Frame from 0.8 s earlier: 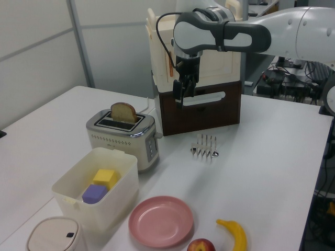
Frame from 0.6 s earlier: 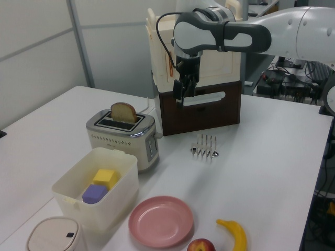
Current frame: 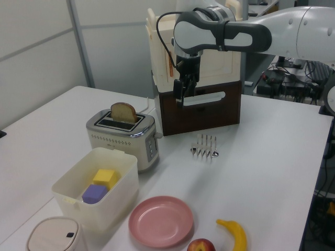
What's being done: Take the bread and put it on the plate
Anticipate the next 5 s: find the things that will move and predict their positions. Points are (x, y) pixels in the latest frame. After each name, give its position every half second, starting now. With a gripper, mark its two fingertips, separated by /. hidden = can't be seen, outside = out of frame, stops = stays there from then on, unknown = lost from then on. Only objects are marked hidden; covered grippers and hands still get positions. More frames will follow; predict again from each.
slice of bread: (124, 121) (124, 121) (124, 121) (124, 121) (124, 121) (124, 121) (124, 121) (124, 121) (124, 121) (123, 117) (123, 108)
gripper: (191, 96)/(180, 107) (191, 96)/(180, 107) (190, 97)/(179, 108) (183, 95)/(172, 106) (169, 96)/(154, 104) (153, 99)/(136, 107) (141, 106)/(124, 114) (132, 113)/(126, 116) (132, 109)/(126, 111) (130, 108)/(128, 108) (128, 99)/(126, 99)

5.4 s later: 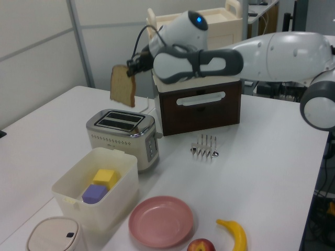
slice of bread: (122, 86) (138, 95) (156, 115) (161, 150) (168, 172) (168, 186) (165, 199) (161, 206) (157, 213) (155, 219) (165, 224)
gripper: (131, 73)/(129, 73) (141, 67)/(140, 68) (158, 98)/(156, 99) (158, 131)/(157, 132) (161, 153)/(160, 154) (161, 168)/(160, 169) (157, 180)/(156, 181) (153, 186)/(151, 187) (148, 193)/(147, 194) (154, 194)/(147, 202) (159, 166)/(147, 180)

